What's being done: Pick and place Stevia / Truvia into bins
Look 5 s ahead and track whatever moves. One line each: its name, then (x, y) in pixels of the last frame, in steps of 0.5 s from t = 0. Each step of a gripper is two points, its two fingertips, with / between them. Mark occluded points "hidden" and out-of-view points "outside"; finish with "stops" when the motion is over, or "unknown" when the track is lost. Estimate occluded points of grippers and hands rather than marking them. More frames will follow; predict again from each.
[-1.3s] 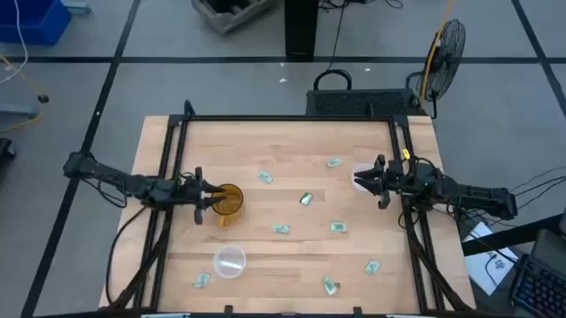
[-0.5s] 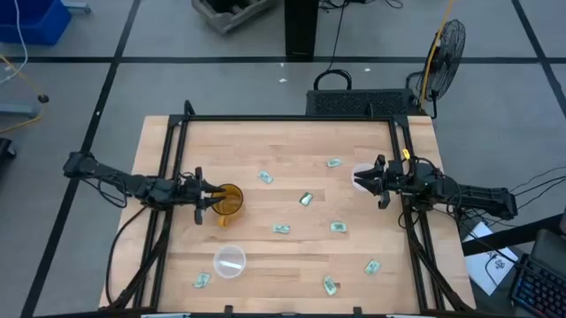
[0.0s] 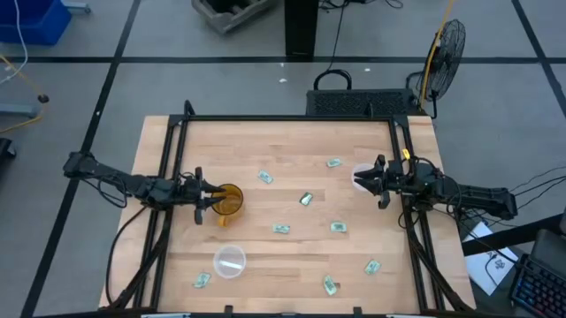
robot's left gripper: (226, 191)/(226, 198) (226, 191)/(226, 198) (226, 191)/(226, 198) (226, 191)/(226, 198) (226, 191)/(226, 197) (225, 186)/(226, 191) (220, 164)/(221, 169) (224, 148)/(228, 154) (236, 138)/(240, 143) stops
robot's right gripper: (354, 182)/(354, 177) (354, 182)/(354, 177) (354, 182)/(354, 177) (354, 182)/(354, 177) (354, 181)/(354, 177) (354, 181)/(354, 176) (354, 167)/(355, 163) (348, 160)/(349, 155) (330, 157)/(331, 152) (328, 165)/(330, 158) (328, 167)/(331, 158)

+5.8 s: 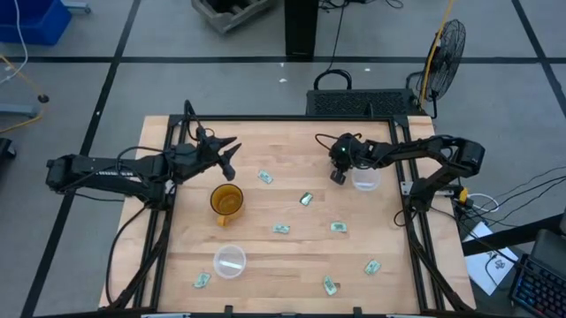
robot's left gripper: (237, 137)/(242, 143) (237, 140)/(241, 146) (236, 145)/(240, 150) (236, 146)/(240, 151) (236, 146)/(240, 150) (245, 154)/(248, 159) (258, 148)/(260, 153) (263, 168)/(265, 173) (261, 165)/(263, 170) (261, 171)/(263, 175) (265, 174)/(265, 175)
robot's right gripper: (332, 162)/(332, 162) (343, 167)/(343, 167) (364, 183)/(364, 182) (361, 186)/(362, 185) (354, 185)/(357, 180) (329, 168)/(331, 162) (326, 154)/(328, 149) (327, 145)/(330, 139) (328, 147)/(331, 142) stops

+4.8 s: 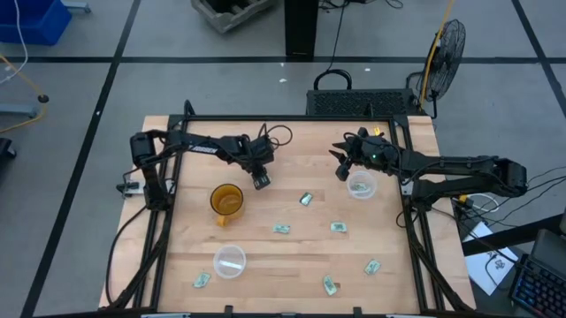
green sweetener packet: hidden (273, 212) (254, 248) hidden hidden hidden hidden (231, 257) stops
robot's left gripper: (262, 171)/(264, 175) (272, 185)/(272, 185) (256, 241)/(256, 241) (231, 251)/(232, 252) (227, 248)/(229, 251) (236, 249)/(237, 253) (205, 267)/(208, 272) (208, 286)/(211, 291) (197, 285)/(198, 290) (197, 285)/(199, 291) (195, 281)/(197, 286)
robot's right gripper: (330, 150)/(333, 145) (330, 150)/(333, 145) (330, 151)/(333, 147) (330, 151)/(333, 147) (330, 151)/(333, 147) (329, 148)/(332, 143) (326, 141)/(329, 135) (326, 132)/(329, 127) stops

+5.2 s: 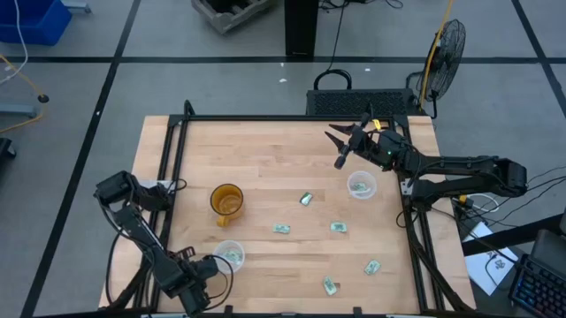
robot's left gripper: (199, 276)/(201, 281) (206, 280)/(207, 285) (202, 272)/(203, 278) (201, 273)/(202, 279) (196, 276)/(197, 281) (197, 274)/(199, 279) (199, 275)/(199, 276) (199, 267)/(199, 267) (232, 254)/(232, 254) (226, 262)/(226, 263) (229, 253)/(231, 258)

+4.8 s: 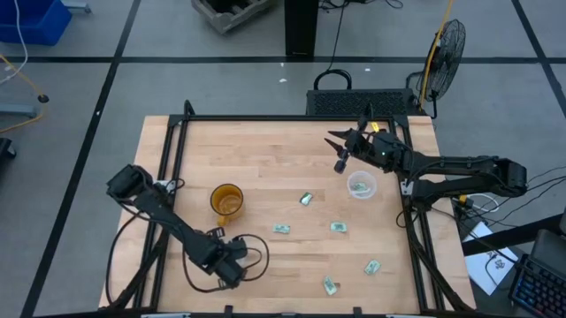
robot's left gripper: (229, 257)/(229, 259) (232, 255)/(233, 261) (233, 216)/(233, 220) (215, 157)/(216, 158) (213, 146)/(214, 148) stops
robot's right gripper: (325, 138)/(329, 132) (326, 140)/(329, 135) (321, 167)/(321, 160) (308, 194)/(306, 184) (308, 206)/(306, 196) (305, 206)/(304, 198) (301, 201)/(299, 192) (300, 203)/(299, 195) (300, 196)/(300, 193) (318, 175)/(318, 173) (363, 178)/(363, 178)

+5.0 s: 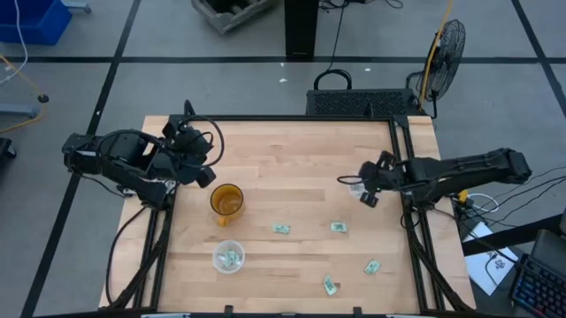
green sweetener packet: (281, 229) (281, 229) (281, 229) (281, 229) hidden hidden hidden hidden hidden hidden (261, 239)
robot's left gripper: (213, 144)/(214, 146) (213, 144)/(214, 146) (223, 158)/(224, 159) (263, 198)/(263, 200) (280, 213)/(281, 220) (289, 222)/(289, 231) (284, 226)/(284, 234) (281, 216)/(281, 225) (276, 226)/(275, 234) (276, 229)/(276, 229) (262, 241)/(262, 241)
robot's right gripper: (363, 178)/(363, 178) (363, 187)/(364, 185) (359, 189)/(361, 183) (331, 183)/(331, 177) stops

